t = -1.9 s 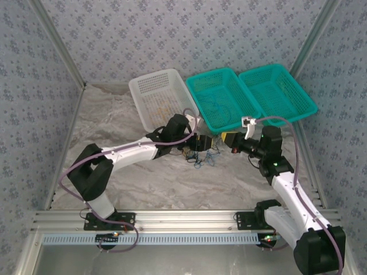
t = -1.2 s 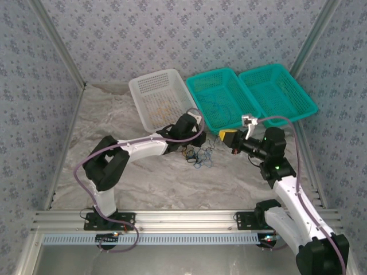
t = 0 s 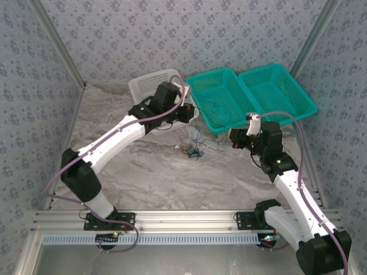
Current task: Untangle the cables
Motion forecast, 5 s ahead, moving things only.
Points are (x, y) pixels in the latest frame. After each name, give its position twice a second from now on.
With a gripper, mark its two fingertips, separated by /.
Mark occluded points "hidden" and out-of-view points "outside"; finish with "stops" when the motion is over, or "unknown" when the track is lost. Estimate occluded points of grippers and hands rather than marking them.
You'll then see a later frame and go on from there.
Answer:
black cable: (206, 127) (202, 126) (198, 125) (198, 124) (198, 124) (198, 124) (192, 117) (189, 112) (181, 103) (133, 104) (85, 106)
blue cable: (197, 143) (198, 142) (198, 140) (198, 141) (198, 141) (197, 141) (195, 139) (202, 144) (210, 151) (216, 151) (223, 151)
black cable: (194, 152) (194, 151) (194, 150) (194, 150) (194, 150) (194, 150) (194, 150) (194, 151) (194, 151) (201, 151) (207, 152)
yellow cable: (188, 151) (188, 150) (188, 150) (188, 150) (188, 150) (188, 150) (188, 150) (189, 150) (189, 150) (195, 150) (200, 151)
blue cable: (185, 143) (184, 143) (184, 142) (184, 142) (184, 142) (184, 142) (184, 142) (184, 142) (185, 142) (190, 144) (196, 146)
robot's left gripper: (193, 111)/(193, 111) (189, 105)/(189, 105) (196, 105)/(196, 105) (195, 105)/(195, 105) (197, 107)/(197, 107) (198, 106)/(198, 106) (180, 92)/(180, 92) (169, 84)/(169, 84) (141, 66)/(141, 66) (126, 70)/(126, 70) (87, 77)/(87, 77)
robot's right gripper: (230, 130)/(230, 130) (215, 134)/(218, 134) (198, 131)/(213, 126) (218, 123)/(233, 120) (207, 136)/(215, 135) (201, 135)/(205, 134) (210, 146)/(210, 146) (217, 152)/(217, 152) (231, 156)/(232, 156) (234, 155)/(235, 155) (243, 154)/(244, 154)

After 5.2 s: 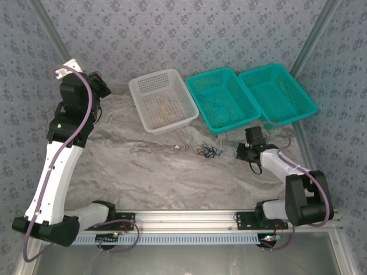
black cable: (66, 106) (127, 111) (179, 114) (191, 113) (195, 113) (199, 109) (229, 93) (265, 74) (279, 74) (271, 95) (266, 105)
robot's left gripper: (94, 77)/(94, 77) (138, 82)/(138, 82) (178, 86)/(178, 86) (191, 89)/(191, 89) (193, 88)/(193, 88) (189, 86)/(189, 86) (177, 92)/(191, 89) (164, 100)/(182, 95) (161, 101)/(180, 96) (161, 103)/(180, 98) (162, 105)/(181, 100)
robot's right gripper: (241, 153)/(243, 154) (217, 134)/(236, 133) (198, 127)/(213, 120) (188, 116)/(203, 110) (187, 111)/(195, 108) (192, 110)/(193, 110) (218, 95)/(219, 94) (263, 67)/(263, 67) (284, 54)/(285, 54) (276, 79)/(284, 79) (270, 91)/(290, 94)

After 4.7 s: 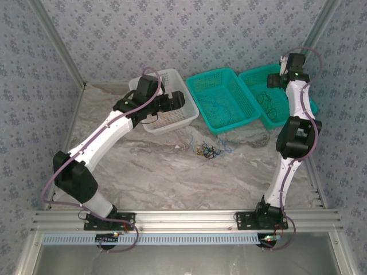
robot's left gripper: (162, 104)/(181, 99) (164, 107)/(183, 101) (170, 109)/(188, 104) (180, 114)/(200, 111) (189, 126)/(209, 125) (192, 128)/(211, 126) (192, 122)/(212, 119) (190, 121)/(209, 118) (189, 121)/(208, 117) (191, 122)/(209, 117) (201, 121)/(218, 124)
robot's right gripper: (272, 82)/(290, 82) (270, 93)/(290, 99) (260, 100)/(280, 108) (233, 123)/(253, 129) (234, 138)/(252, 145) (235, 142)/(247, 149) (233, 144)/(241, 150) (234, 144)/(238, 147) (237, 143)/(238, 143) (240, 138)/(241, 138) (236, 133)/(236, 133)

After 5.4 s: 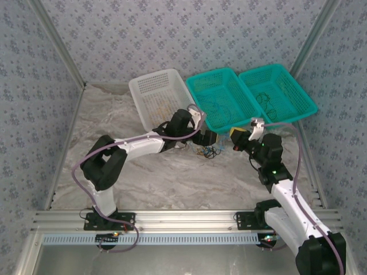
blue cable: (221, 143) (220, 140) (221, 135) (217, 121) (216, 110) (218, 109) (218, 111) (218, 113) stops
robot's left gripper: (202, 132)/(216, 136) (210, 135)/(217, 137) (202, 127)/(202, 127) (202, 103)/(202, 103) (213, 91)/(213, 91) (218, 82)/(218, 82) (218, 83)/(219, 83) (205, 92)/(220, 94) (199, 96)/(217, 98) (194, 106)/(212, 106) (186, 110)/(204, 107)
robot's right gripper: (231, 129)/(232, 129) (230, 125)/(230, 125) (245, 120)/(245, 120) (248, 127)/(249, 127) (244, 126)/(250, 128) (237, 126)/(251, 132) (235, 129)/(249, 134) (235, 129)/(250, 134) (234, 130)/(249, 135) (232, 130)/(247, 136) (223, 133)/(238, 140)

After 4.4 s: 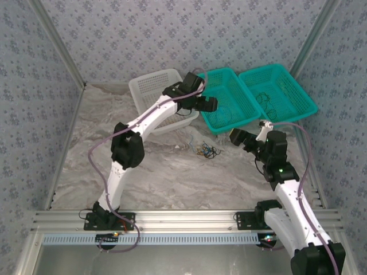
yellow cable: (202, 152) (202, 152) (202, 152) (202, 152) (202, 152) (202, 152) (202, 152) (204, 153) (206, 155) (207, 157) (208, 160)
blue cable: (198, 147) (198, 147) (198, 147) (198, 147) (198, 147) (198, 147) (198, 147) (199, 148) (201, 150) (202, 153) (203, 157)
robot's left gripper: (195, 105)/(213, 106) (189, 108)/(208, 106) (181, 116)/(198, 110) (179, 122)/(196, 115) (175, 126)/(192, 118) (175, 126)/(192, 118) (175, 126)/(192, 119) (178, 130)/(195, 124) (181, 131)/(199, 128) (187, 137)/(204, 140) (192, 144)/(208, 148)
robot's right gripper: (233, 131)/(248, 136) (225, 133)/(240, 139) (220, 133)/(235, 140) (213, 142)/(228, 147) (208, 144)/(219, 146) (215, 149)/(221, 151) (213, 147)/(216, 148) (214, 147)/(214, 147) stops

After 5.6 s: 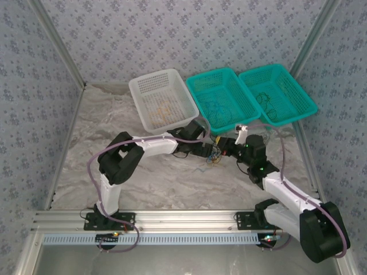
black cable: (214, 147) (215, 144) (213, 149) (207, 147) (206, 143) (205, 135) (206, 134) (206, 131) (195, 119) (196, 119) (199, 123)
yellow cable: (215, 159) (214, 155) (212, 157) (207, 153) (207, 150) (204, 140) (205, 143) (208, 140) (198, 133) (198, 135) (201, 138)
blue cable: (209, 160) (209, 157) (204, 158) (200, 155) (199, 152) (200, 149) (202, 150) (208, 147) (199, 145) stops
robot's left gripper: (190, 147)/(208, 151) (189, 147)/(206, 151) (189, 142)/(202, 145) (201, 135)/(209, 141) (207, 134)/(207, 134) (201, 130)/(201, 130) (201, 135)/(201, 135) (203, 132)/(203, 132) (188, 112)/(188, 112) (188, 116)/(188, 116) (194, 120)/(194, 120)
robot's right gripper: (217, 138)/(218, 138) (222, 136)/(222, 136) (218, 143)/(218, 143) (213, 137)/(213, 137) (211, 135)/(211, 135) (208, 138)/(223, 137) (209, 140)/(221, 140) (212, 142)/(216, 142) (222, 152)/(223, 152) (205, 147)/(218, 144) (190, 138)/(206, 130)

